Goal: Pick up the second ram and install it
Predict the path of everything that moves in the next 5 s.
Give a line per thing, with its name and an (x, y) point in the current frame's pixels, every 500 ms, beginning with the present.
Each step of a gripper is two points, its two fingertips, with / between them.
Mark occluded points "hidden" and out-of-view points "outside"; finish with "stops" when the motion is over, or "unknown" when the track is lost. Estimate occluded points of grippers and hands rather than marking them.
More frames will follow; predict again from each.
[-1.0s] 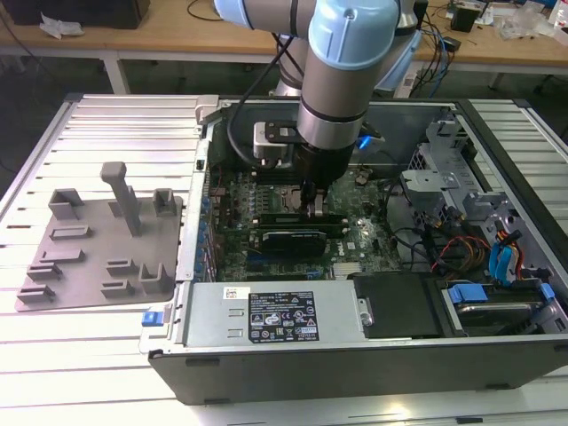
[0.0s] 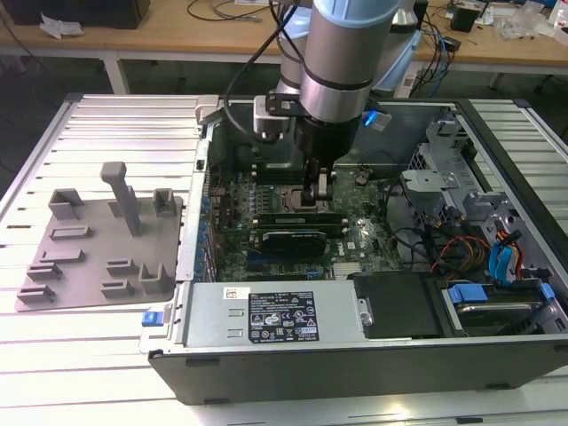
gripper: (306, 205)/(306, 205) (306, 204)/(306, 204) (307, 204)/(307, 204) (328, 208)/(328, 208) (331, 214)/(331, 214) (330, 218)/(330, 218) (322, 213)/(322, 213) (301, 214)/(301, 214) (282, 215)/(282, 215) (277, 219)/(277, 219) (287, 218)/(287, 218)

